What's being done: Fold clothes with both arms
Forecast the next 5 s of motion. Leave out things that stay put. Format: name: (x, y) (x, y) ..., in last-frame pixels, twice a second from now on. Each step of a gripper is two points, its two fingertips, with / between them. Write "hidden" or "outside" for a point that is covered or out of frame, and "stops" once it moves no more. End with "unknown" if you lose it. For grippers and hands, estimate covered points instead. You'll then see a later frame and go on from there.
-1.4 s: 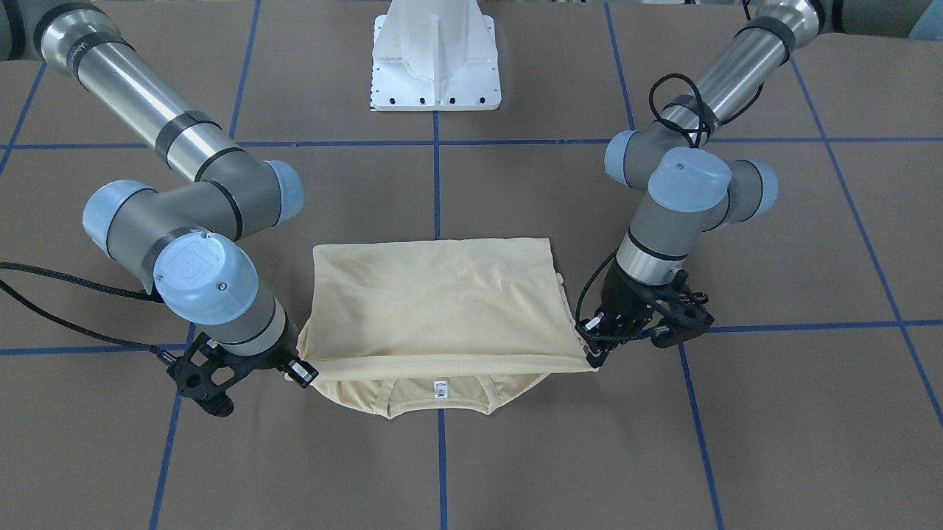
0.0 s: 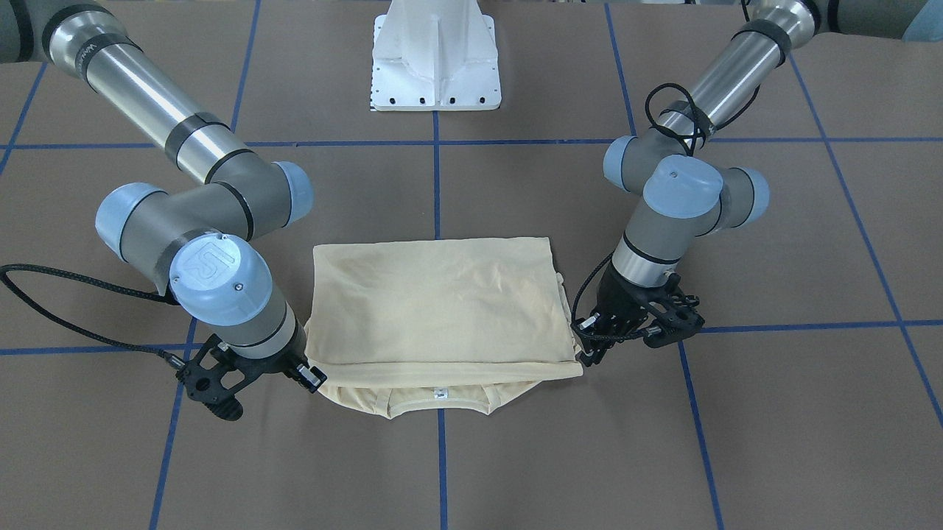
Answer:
cream T-shirt: (441, 322) (440, 322) (439, 322) (439, 322) (439, 322) (439, 322) (439, 322) (433, 313) (415, 283) (403, 252) (394, 222)
robot's left gripper: (591, 362)/(585, 364) (596, 365)/(588, 367) (600, 356)/(586, 359) (612, 357)/(595, 361) (620, 364)/(603, 368) (626, 364)/(610, 369) (633, 364)/(617, 368) (638, 365)/(622, 369) (635, 363)/(619, 367) (614, 339)/(597, 341) (607, 285)/(591, 286)
robot's right gripper: (306, 377)/(296, 369) (301, 380)/(291, 371) (297, 313)/(277, 299) (325, 277)/(303, 264) (323, 262)/(303, 251) (332, 253)/(311, 242) (324, 248)/(323, 247) (322, 242)/(322, 242) (328, 182)/(328, 182) (351, 119)/(351, 119) (363, 85)/(363, 85)

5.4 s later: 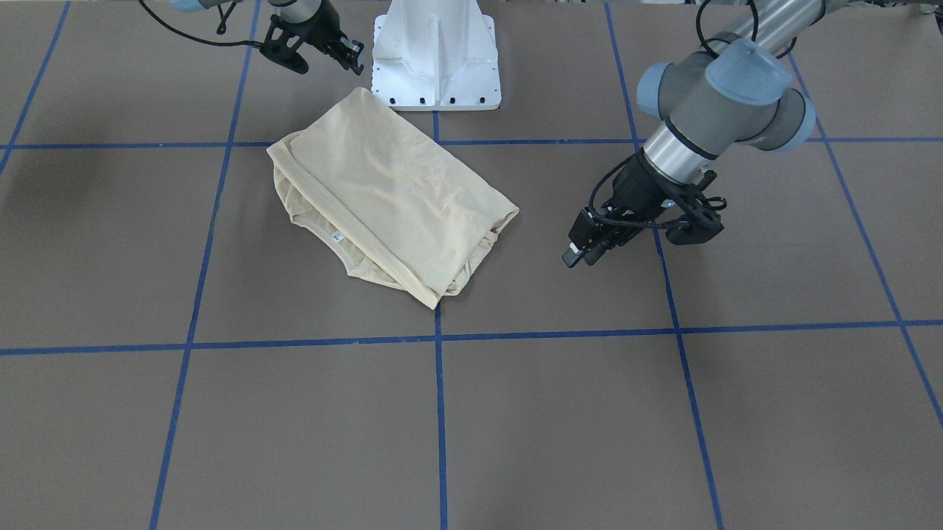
cream T-shirt: (387, 196) (387, 196) (387, 196) (387, 196) (387, 196) (387, 196) (392, 202) (423, 239) (448, 271) (452, 283) (452, 283)
robot's left gripper: (587, 264)/(570, 266) (556, 217)/(537, 219) (522, 197)/(500, 200) (519, 202)/(493, 207) (519, 208)/(494, 213) (517, 212)/(497, 217) (510, 219)/(508, 220) (528, 269)/(527, 269) (549, 356)/(547, 356) (555, 375)/(538, 377) (565, 374)/(543, 376)
robot's right gripper: (360, 72)/(352, 69) (337, 85)/(307, 68) (303, 142)/(273, 118) (295, 161)/(265, 136) (295, 165)/(265, 139) (294, 165)/(265, 139) (292, 166)/(262, 140) (299, 167)/(269, 140) (309, 184)/(278, 156) (349, 198)/(316, 172) (389, 202)/(358, 180)

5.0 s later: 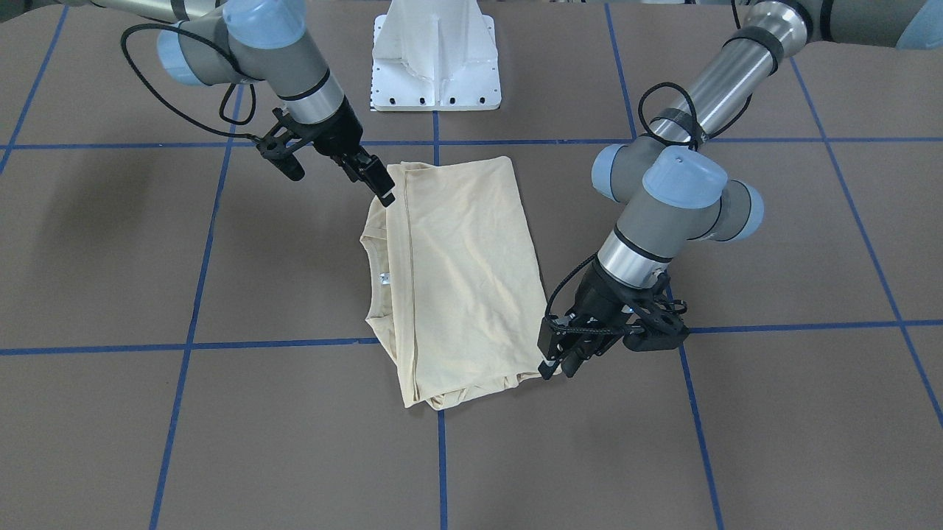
robot's left gripper: (565, 374)/(543, 376) (569, 370)/(547, 372) (573, 369)/(551, 370) (572, 368)/(550, 370) (573, 368)/(551, 370) (572, 363)/(549, 365) (576, 329)/(554, 329) (577, 271)/(560, 272) (553, 174)/(530, 174) (535, 152)/(507, 152) (523, 140)/(494, 144)
robot's right gripper: (389, 202)/(359, 180) (405, 192)/(381, 173) (404, 192)/(382, 175) (402, 195)/(384, 180) (394, 192)/(391, 189) (392, 188)/(391, 188) (389, 179)/(388, 179) (389, 166)/(388, 165) (385, 160)/(384, 159) stops

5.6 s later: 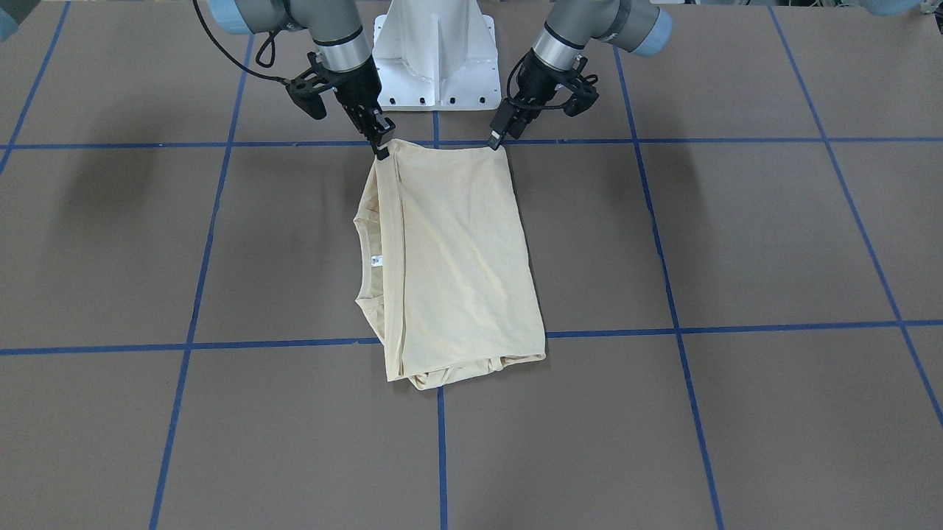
cream T-shirt: (449, 266) (449, 266) (449, 266) (449, 265) (448, 247) (446, 227) (445, 223) (446, 238) (450, 251) (456, 264) (458, 275)
robot's left gripper: (511, 140)/(491, 149) (505, 144)/(489, 152) (499, 155)/(498, 155) (500, 154)/(500, 154) (488, 115)/(488, 115) (486, 90)/(485, 90) (498, 110)/(498, 110) (512, 156)/(512, 156) (520, 199)/(519, 199) (535, 247)/(535, 247) (554, 301)/(553, 302)
robot's right gripper: (383, 158)/(382, 158) (385, 158)/(384, 157) (385, 157)/(384, 157) (385, 156)/(384, 155) (387, 136)/(386, 135) (383, 116)/(382, 116) (374, 135)/(373, 134) (377, 175)/(376, 174) (387, 227)/(387, 226) (400, 277)/(399, 276) (411, 334)/(408, 331)

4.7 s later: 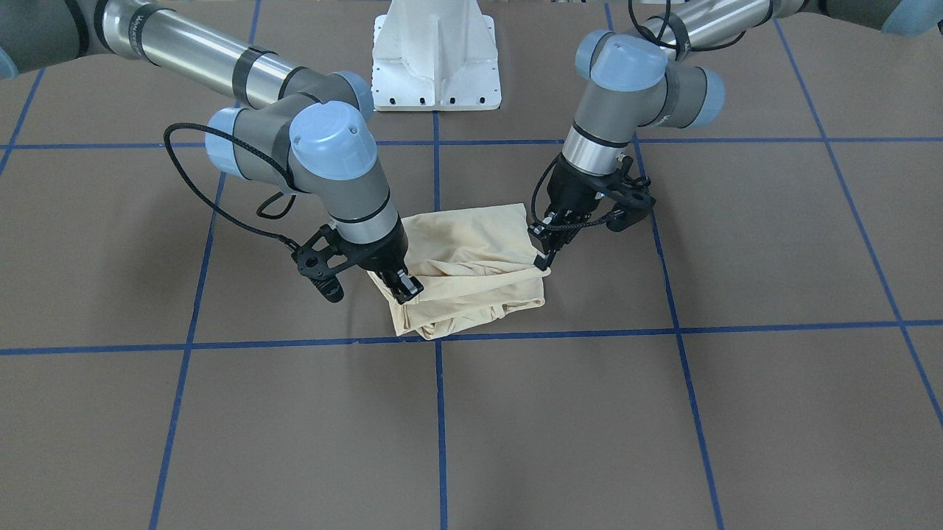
robot's left gripper: (541, 268)/(541, 268) (576, 322)/(568, 327) (585, 330)/(571, 339) (586, 325)/(573, 332) (590, 321)/(577, 328) (590, 320)/(578, 328) (595, 319)/(583, 327) (598, 319)/(586, 327) (599, 319)/(587, 326) (605, 319)/(594, 326) (651, 313)/(641, 317)
robot's right gripper: (404, 299)/(403, 298) (417, 364)/(403, 352) (422, 375)/(382, 343) (420, 333)/(388, 308) (429, 323)/(403, 300) (426, 317)/(413, 305) (426, 321)/(426, 320) (432, 343)/(432, 343) (435, 360)/(426, 351) (428, 385)/(405, 362) (353, 403)/(324, 376)

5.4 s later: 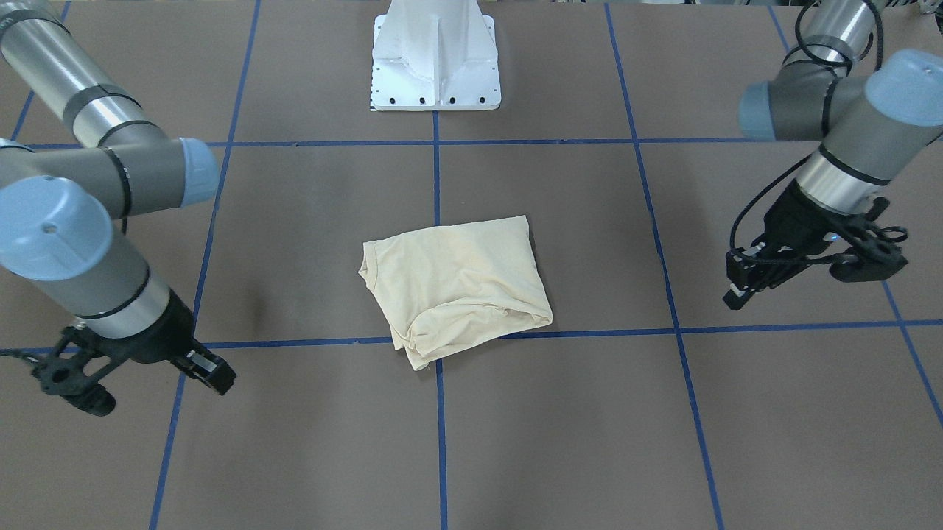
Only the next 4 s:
robot's left gripper: (733, 306)/(731, 306) (890, 293)/(886, 293) outside outside outside outside outside outside outside
robot's right gripper: (225, 388)/(190, 367) (55, 347)/(15, 335) outside outside outside outside outside outside outside

